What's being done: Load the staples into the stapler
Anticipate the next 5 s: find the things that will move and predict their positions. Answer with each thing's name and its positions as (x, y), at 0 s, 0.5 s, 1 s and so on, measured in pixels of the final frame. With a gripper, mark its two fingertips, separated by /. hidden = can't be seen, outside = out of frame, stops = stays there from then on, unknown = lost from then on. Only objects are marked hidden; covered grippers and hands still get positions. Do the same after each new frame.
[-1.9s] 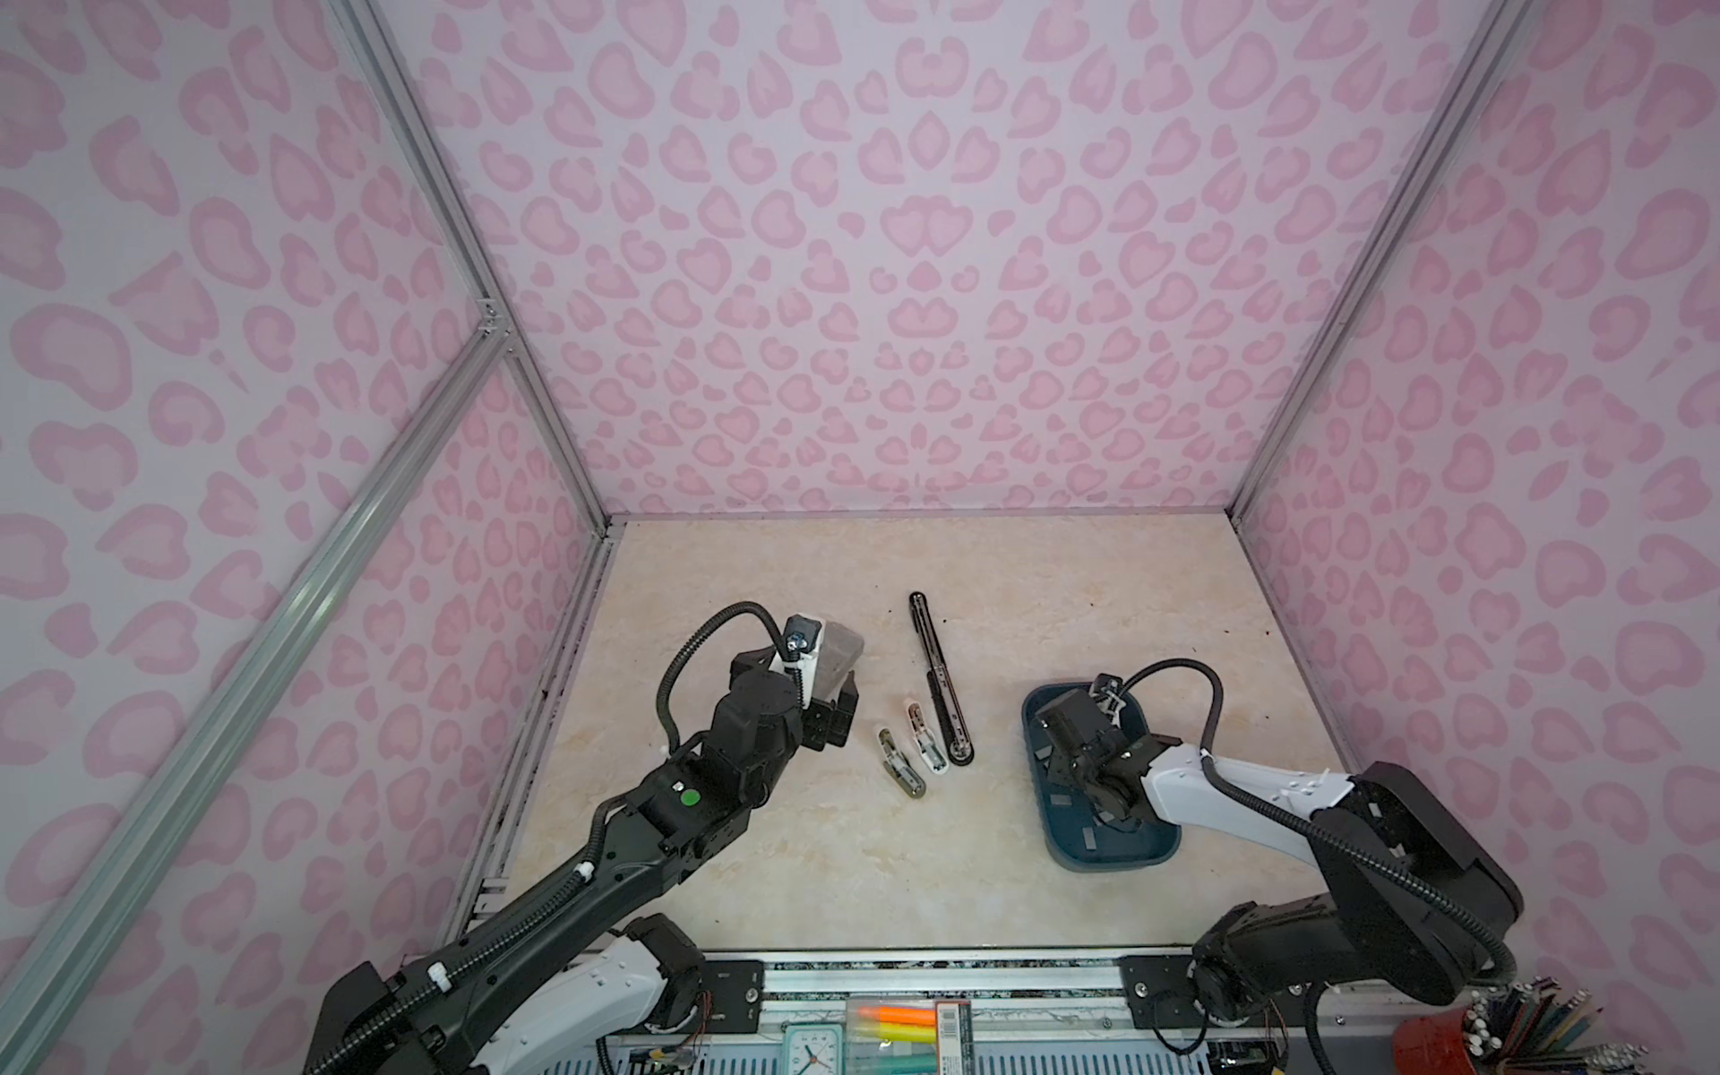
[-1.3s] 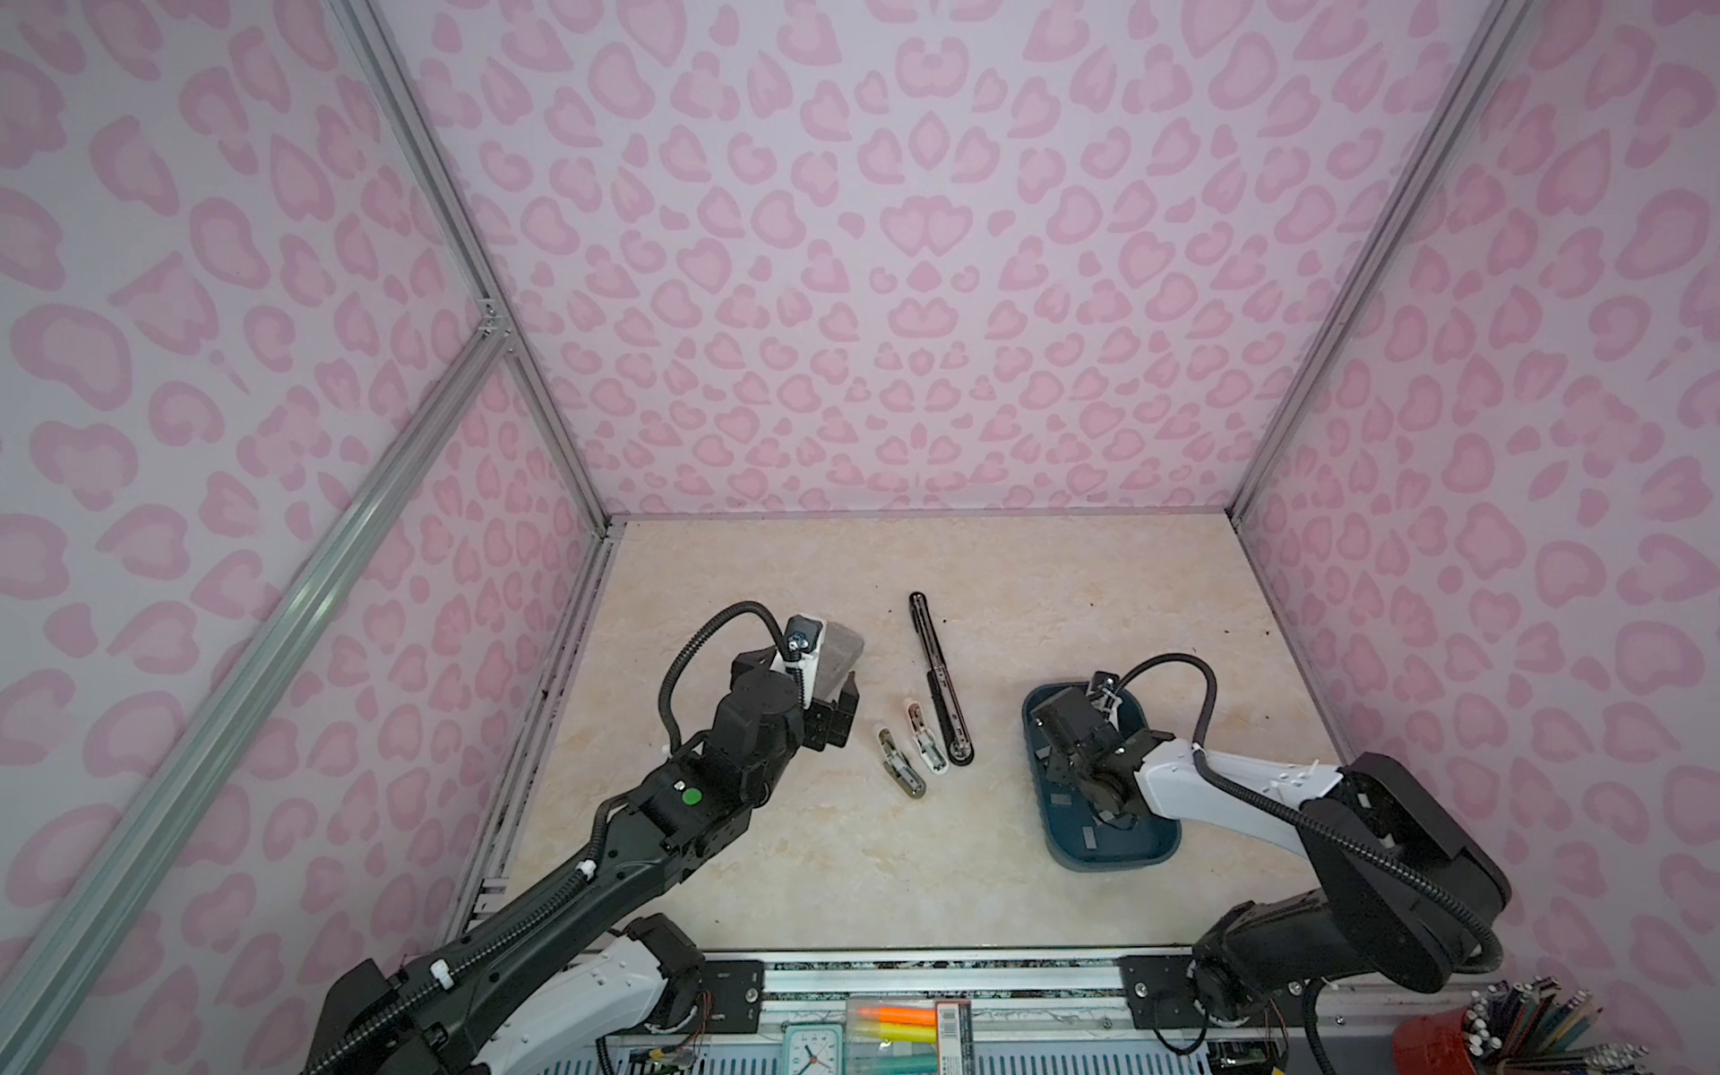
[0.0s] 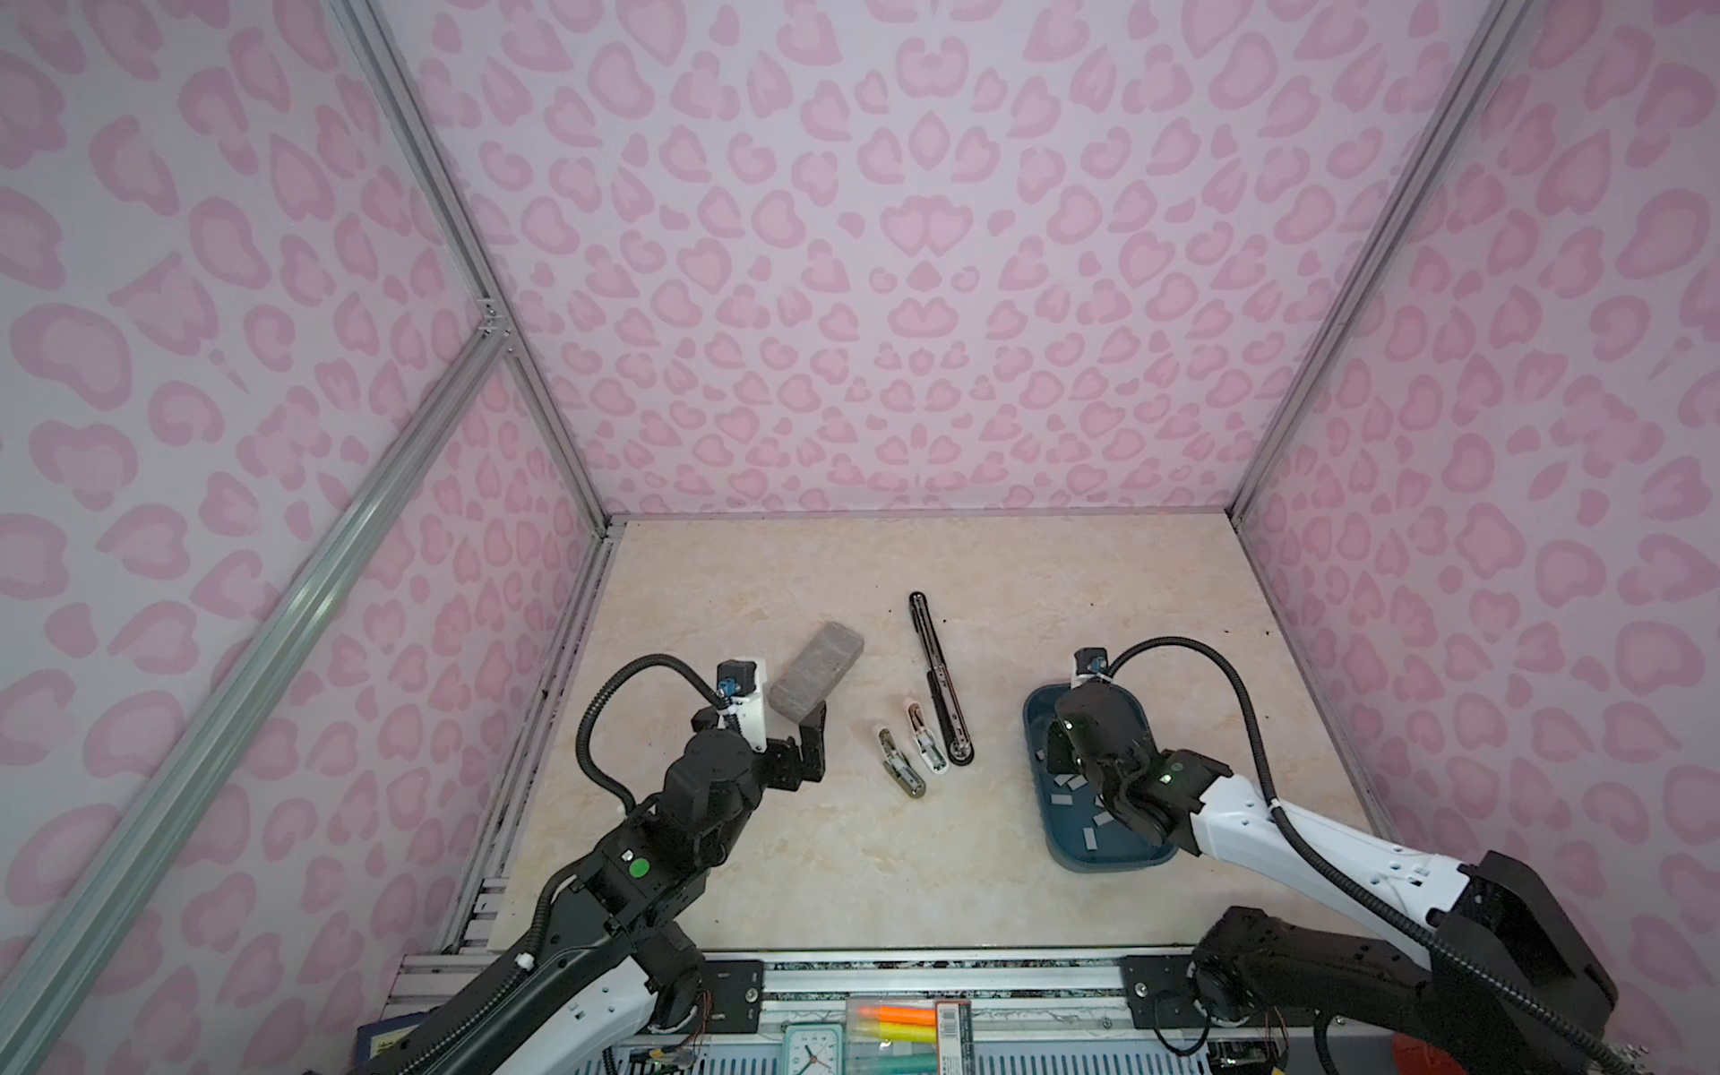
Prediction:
robot's left gripper: (750, 696)/(823, 705) (711, 732)/(785, 727) (695, 760)/(768, 750) (705, 764)/(777, 755) (710, 766)/(781, 758) (713, 768)/(783, 761) (713, 768)/(784, 762) (714, 768)/(786, 761) (731, 764)/(801, 764) (743, 764)/(814, 769) (744, 764)/(815, 770)
robot's right gripper: (1057, 719)/(1063, 719) (985, 747)/(989, 744) (918, 782)/(922, 778) (897, 767)/(901, 763) (871, 769)/(874, 765) (886, 770)/(889, 766) (900, 772)/(903, 769) stops

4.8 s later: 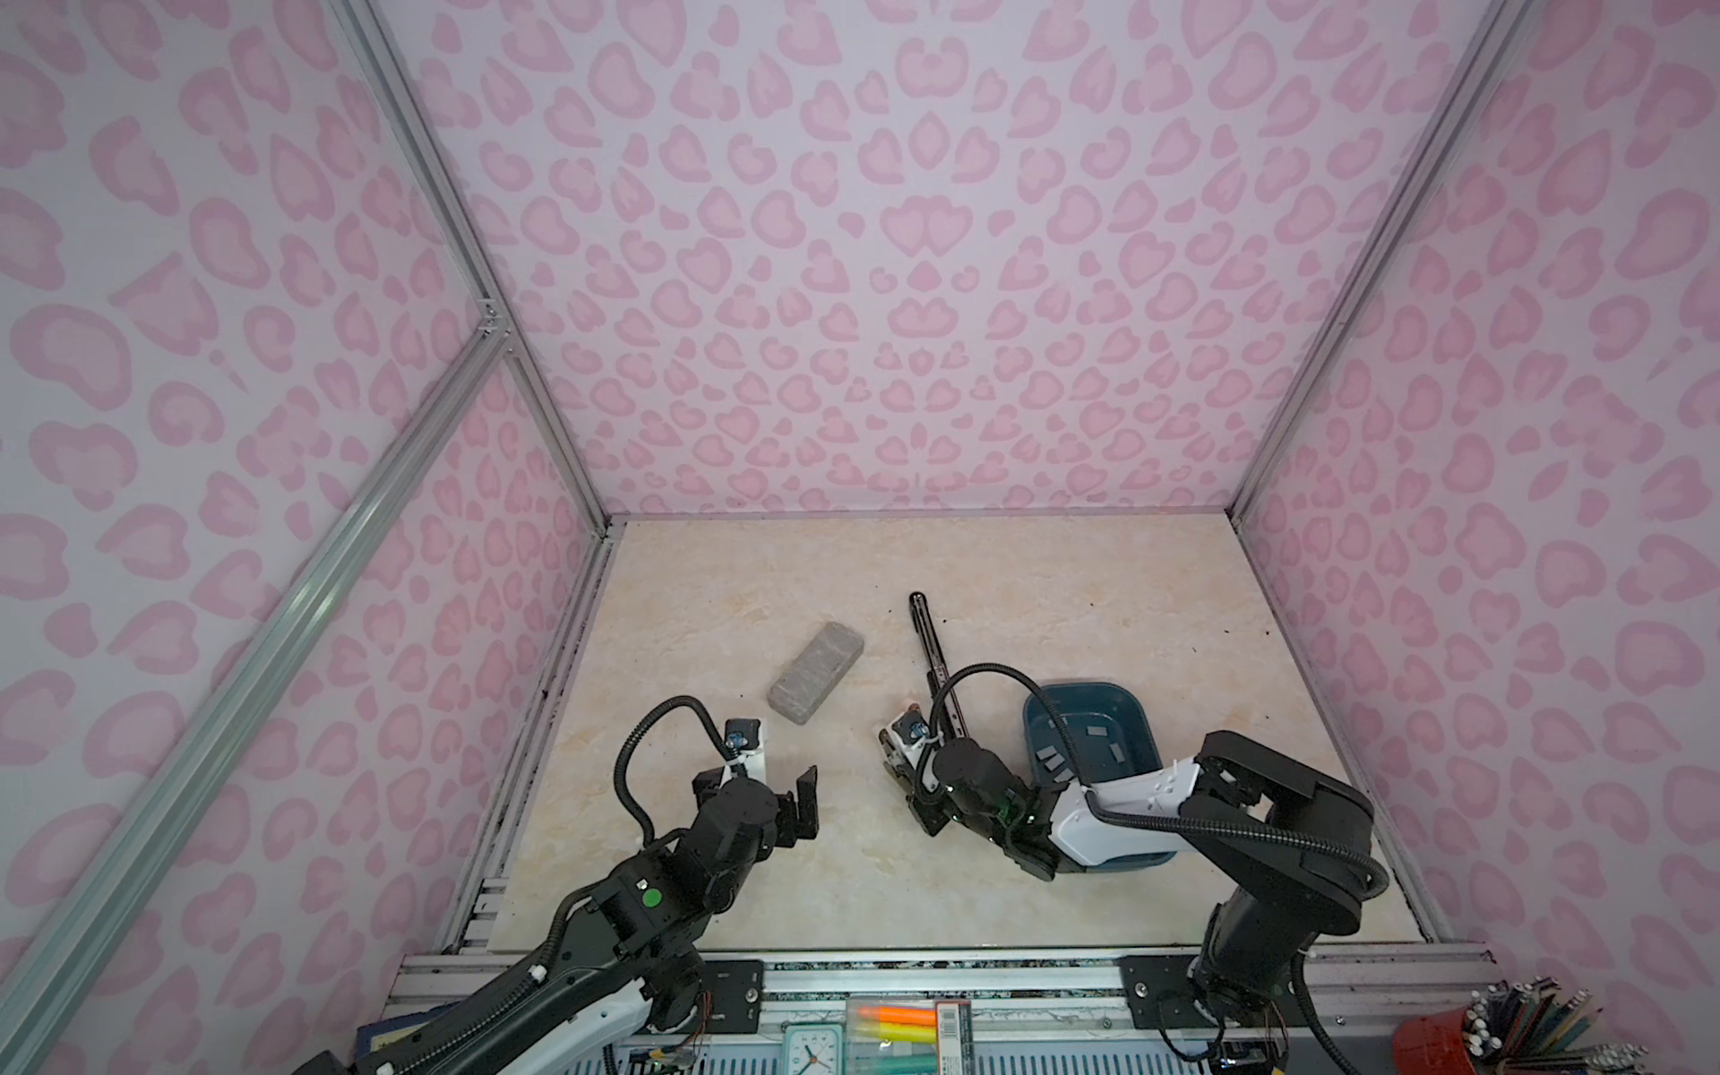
robot's left gripper: (744, 765)/(815, 770) (746, 763)/(817, 769) (747, 763)/(819, 770) (749, 761)/(820, 767) (750, 761)/(821, 768) (749, 761)/(821, 768) (750, 760)/(821, 767) (750, 760)/(822, 767) (750, 761)/(822, 768) (752, 759)/(824, 767) (745, 658)/(824, 660)
robot's right gripper: (901, 766)/(904, 763) (903, 768)/(906, 765) (901, 768)/(904, 765) (895, 766)/(898, 763) (897, 767)/(900, 764) (902, 771)/(905, 768) (900, 773)/(903, 770) (902, 783)/(912, 774) (906, 787)/(918, 776) (913, 775)/(924, 766) (963, 721)/(976, 716)

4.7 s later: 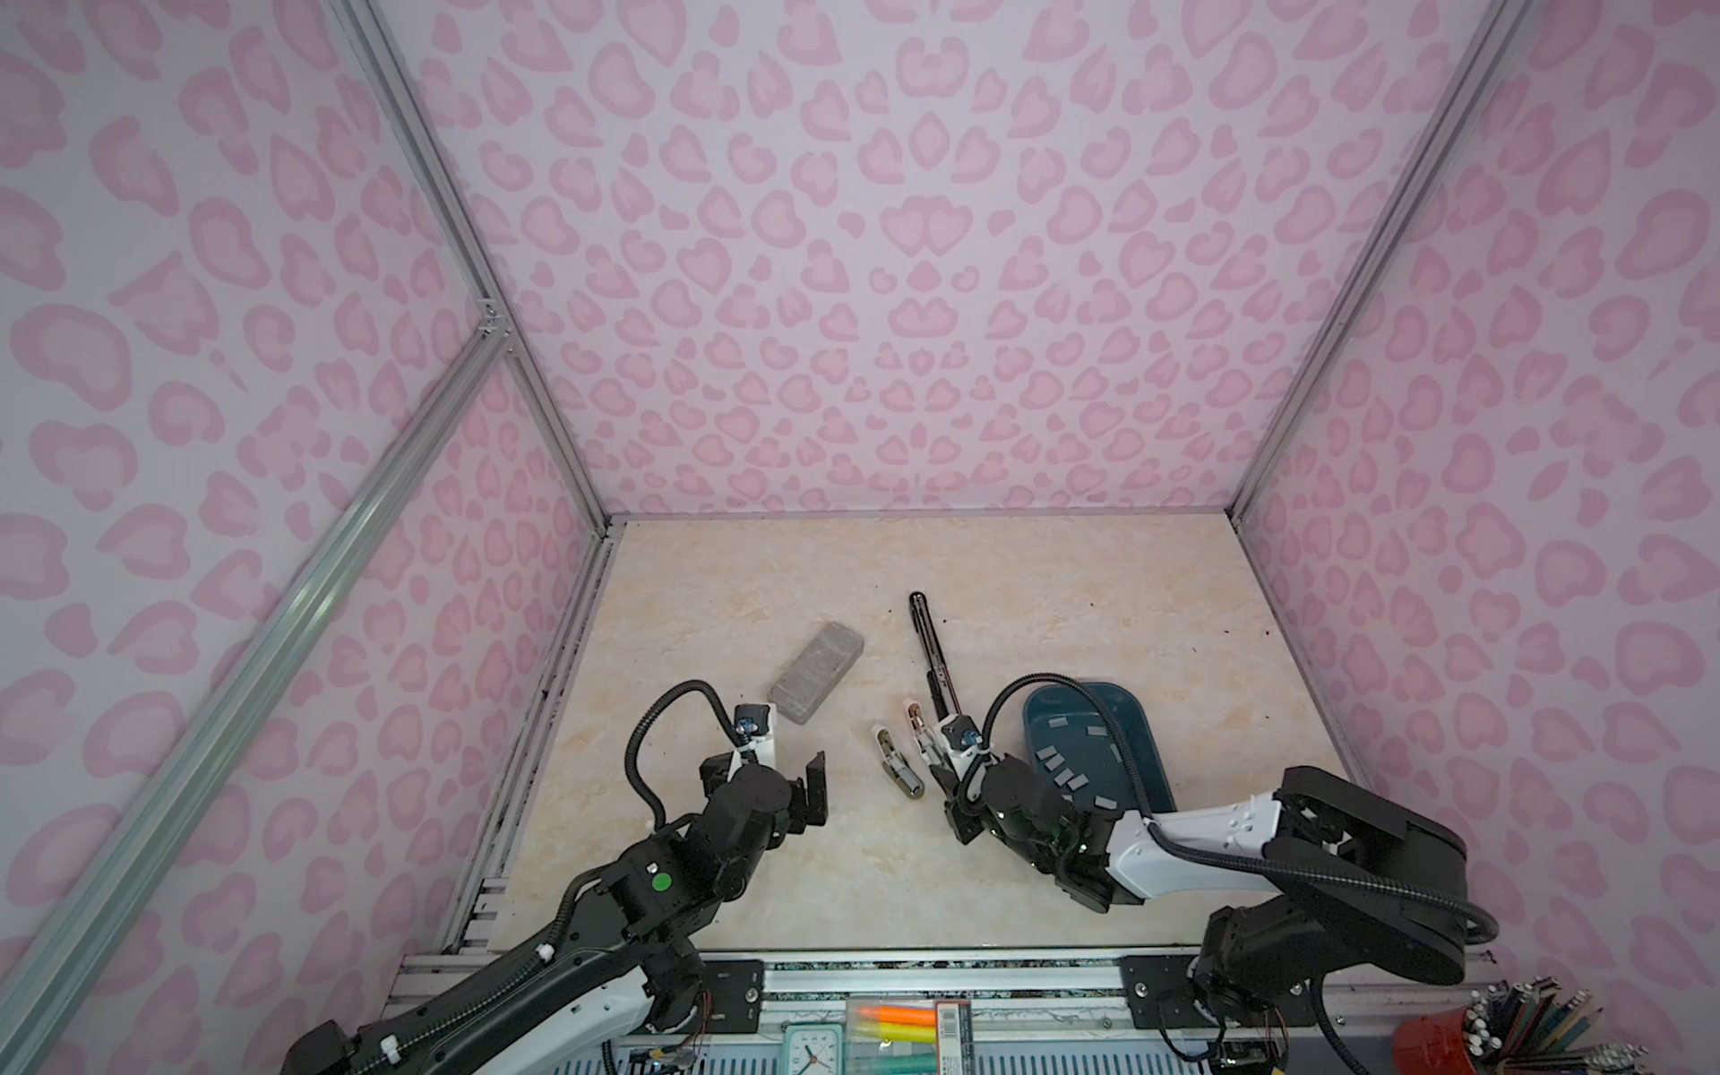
robot's left gripper: (750, 750)/(822, 755) (741, 646)/(820, 647) (746, 634)/(819, 642) (754, 613)/(821, 624) stops
robot's right gripper: (931, 768)/(943, 759) (988, 682)/(1002, 681) (1089, 670)/(1110, 672) (1087, 714)/(1100, 716) (1083, 779)/(1097, 783) (1068, 790)/(1090, 796) (1082, 790)/(1101, 794) (1097, 783)/(1117, 787) (1092, 753)/(1119, 761) (1083, 766)/(1105, 773) (1085, 762)/(1095, 765)

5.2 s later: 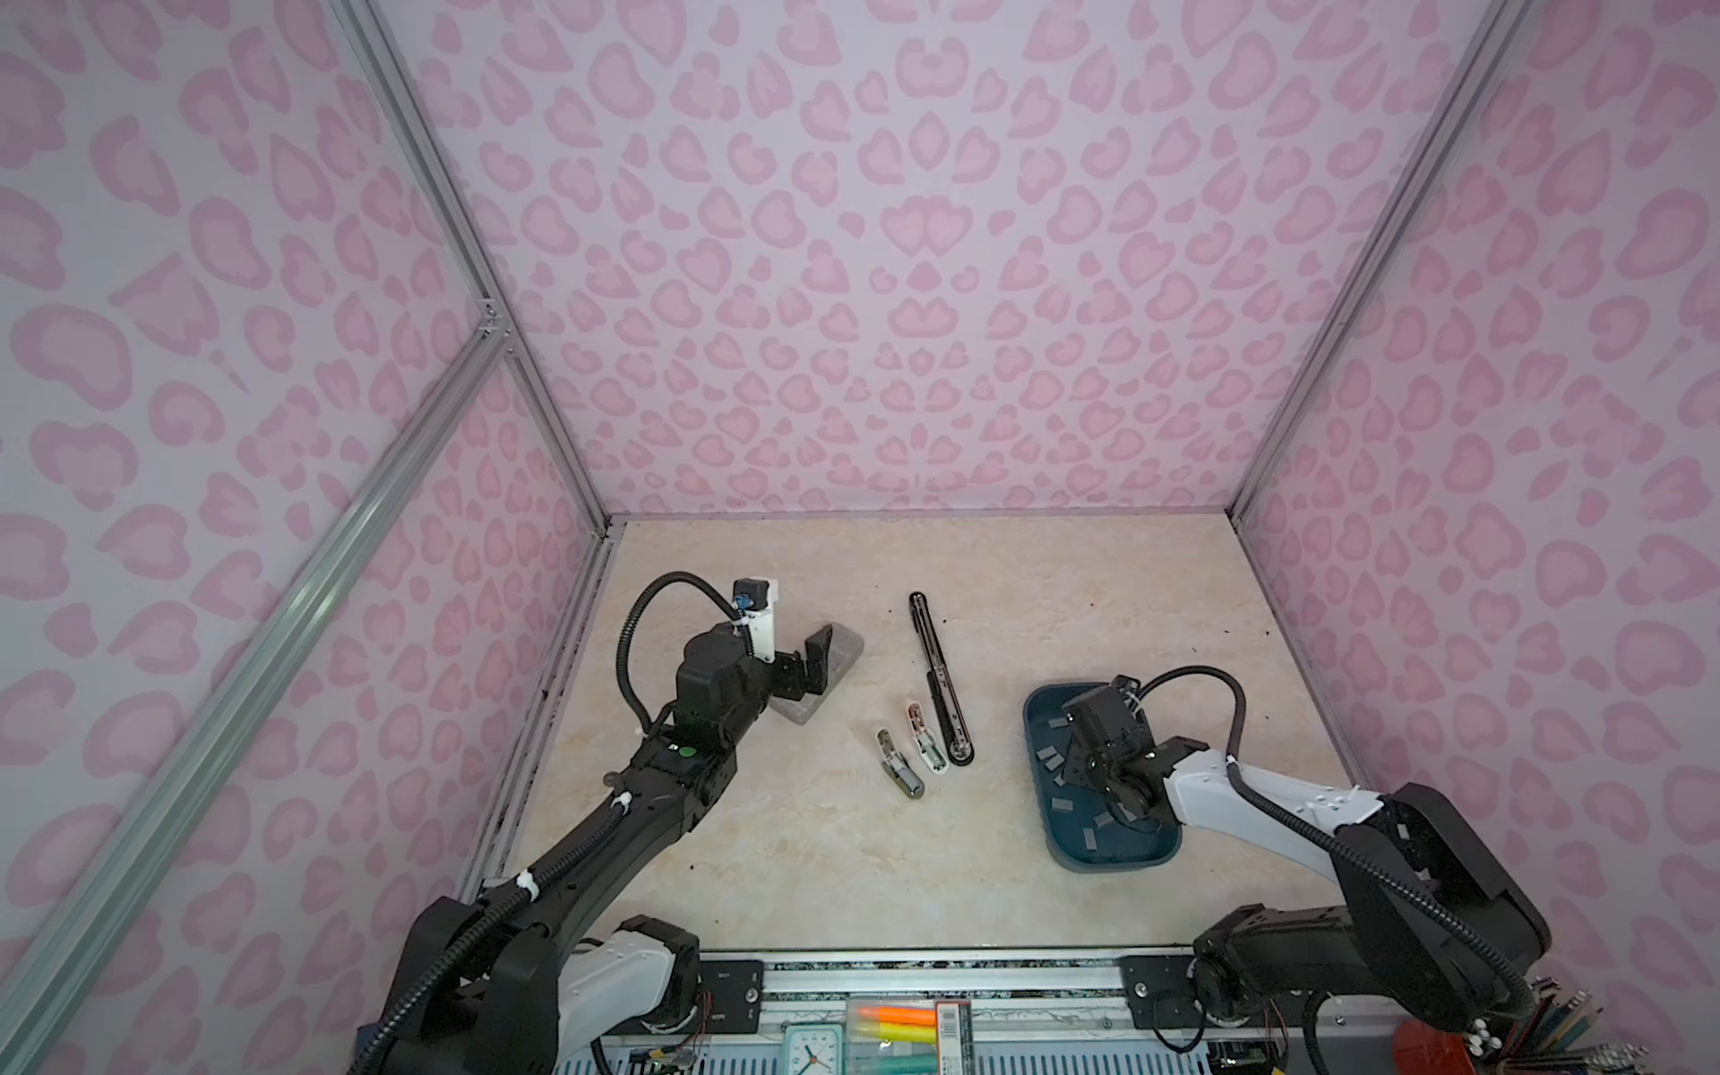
small silver staple strip: (1078, 782) hidden (1086, 726) (1065, 729) (1002, 739) (946, 746) (923, 745) stops
robot's left gripper: (764, 617)/(830, 630) (760, 618)/(826, 629) (726, 677)/(793, 679) (716, 751)/(780, 742) (706, 759)/(768, 746) (727, 758)/(788, 752) (745, 760)/(808, 760) stops
robot's right gripper: (1087, 762)/(1093, 764) (1094, 744)/(1099, 745) (1102, 738)/(1105, 739) (1080, 734)/(1083, 734) (999, 734)/(1002, 732) (940, 751)/(943, 749) (928, 747)/(931, 744) stops

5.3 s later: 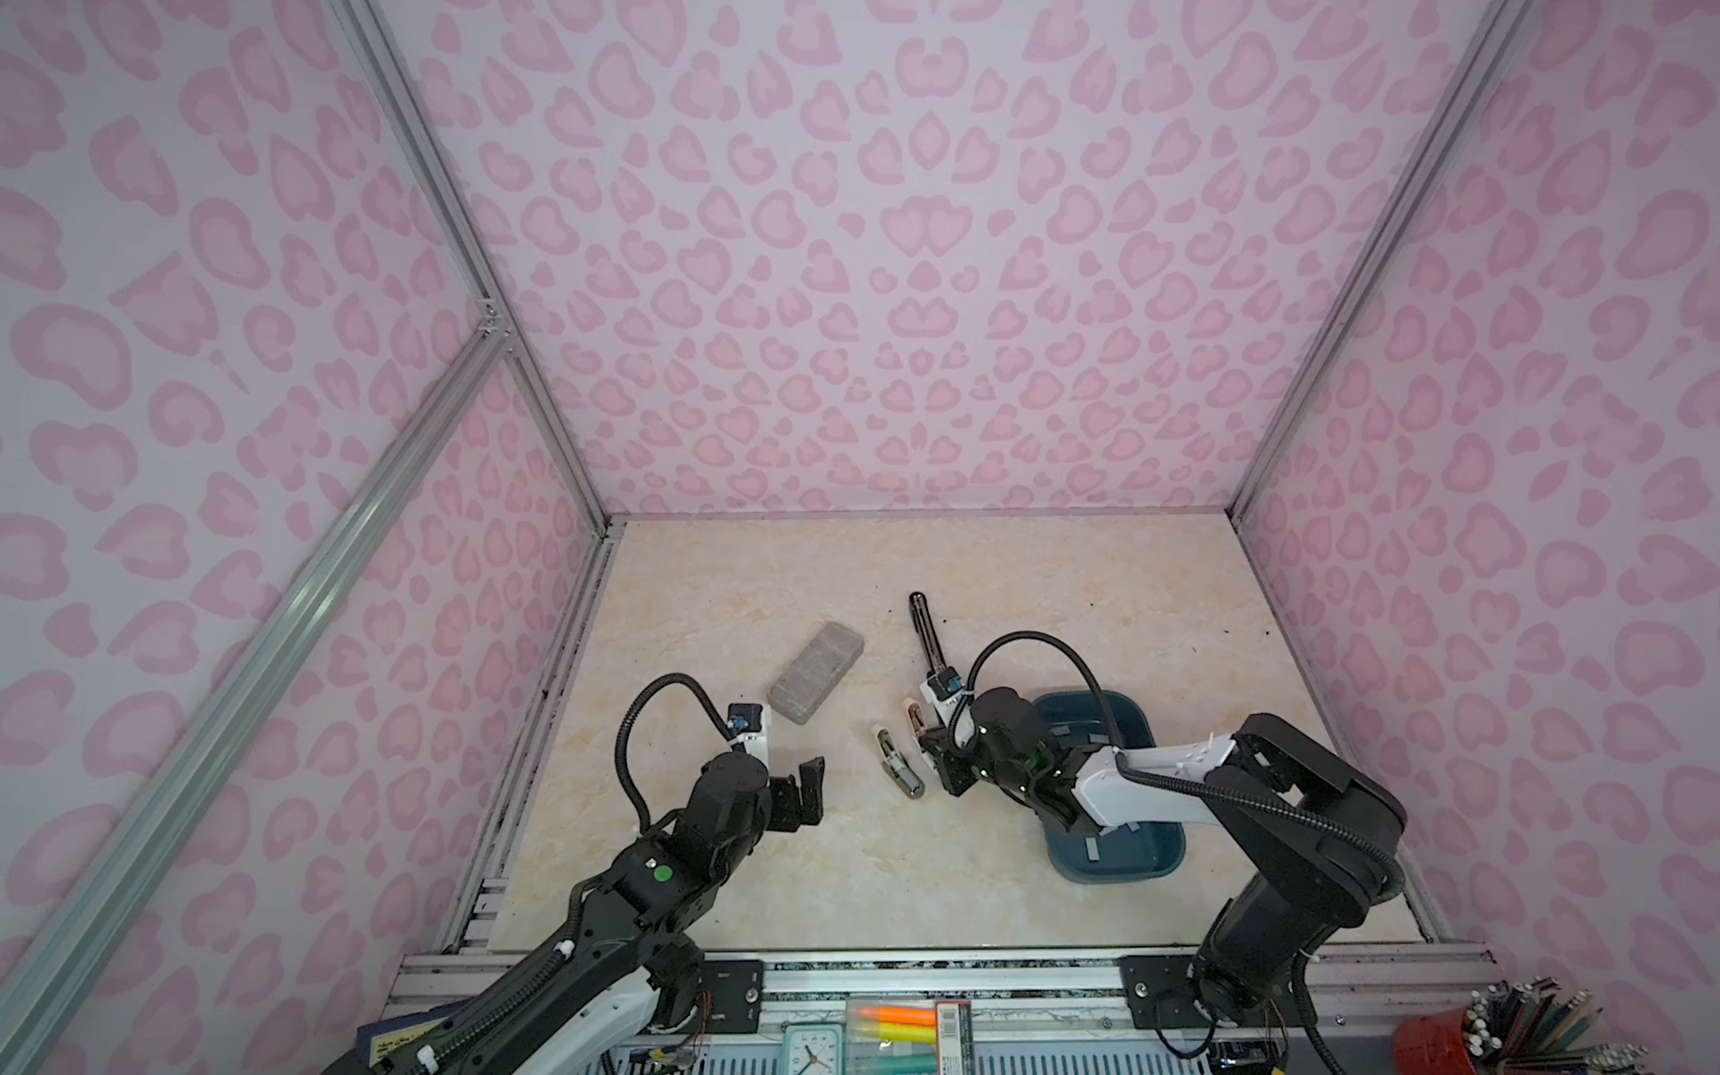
robot's left gripper: (755, 758)/(822, 762) (756, 758)/(823, 762) (757, 758)/(825, 762) (760, 757)/(828, 762) (763, 756)/(831, 762) (763, 756)/(831, 763) (763, 755)/(832, 762) (764, 756)/(832, 763) (764, 754)/(832, 762) (799, 642)/(873, 651) (857, 597)/(927, 619)
robot's right gripper: (922, 739)/(925, 736) (922, 739)/(925, 737) (923, 739)/(925, 737) (923, 734)/(926, 731) (923, 734)/(925, 732) (928, 742)/(931, 740) (929, 745)/(932, 743) (929, 753)/(943, 744) (947, 752)/(966, 741) (1007, 707)/(1042, 699) (1084, 716)/(1123, 721)

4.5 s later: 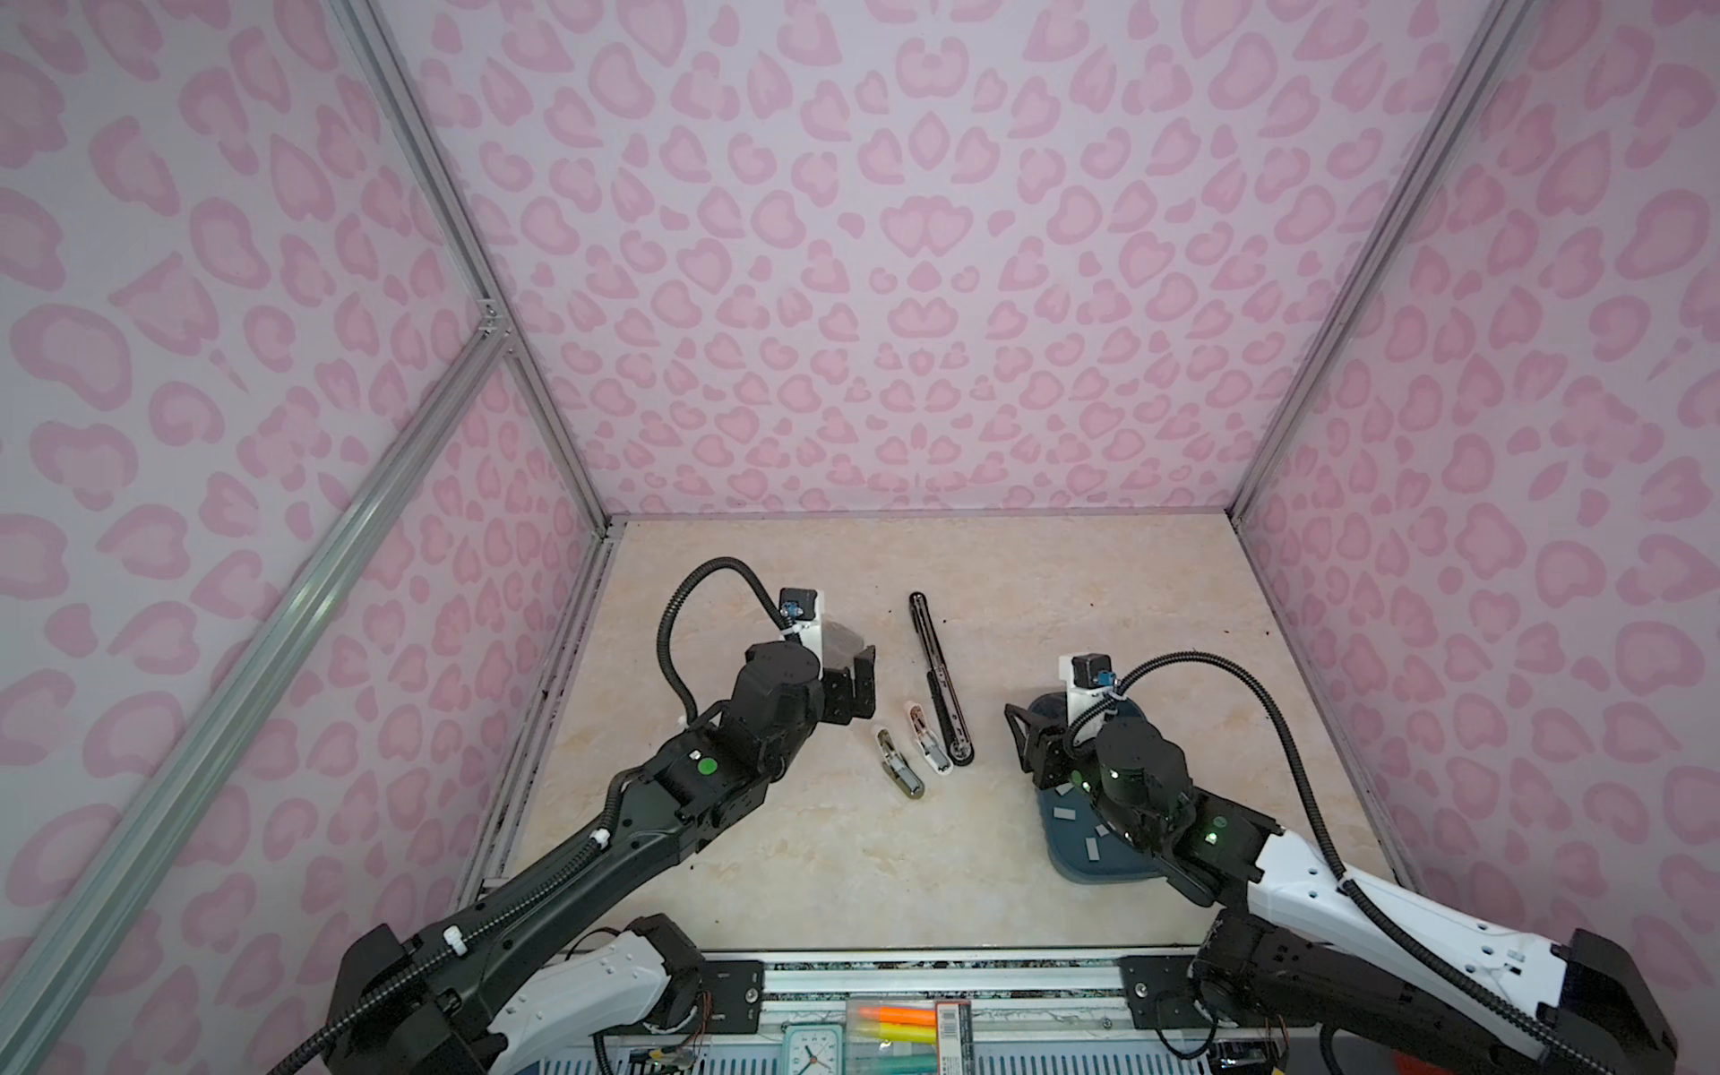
robot's left gripper: (799, 642)/(873, 651) (857, 597)/(927, 619) (873, 614)/(936, 654) (846, 597)/(911, 634) (817, 586)/(883, 621) stops
robot's right gripper: (1007, 707)/(1042, 699) (1084, 716)/(1123, 721) (1074, 737)/(1108, 744) (1066, 699)/(1087, 705) (1081, 756)/(1109, 765) (1053, 778)/(1080, 783) (1062, 786)/(1087, 790) (1077, 791)/(1097, 794) (1078, 785)/(1098, 789) stops

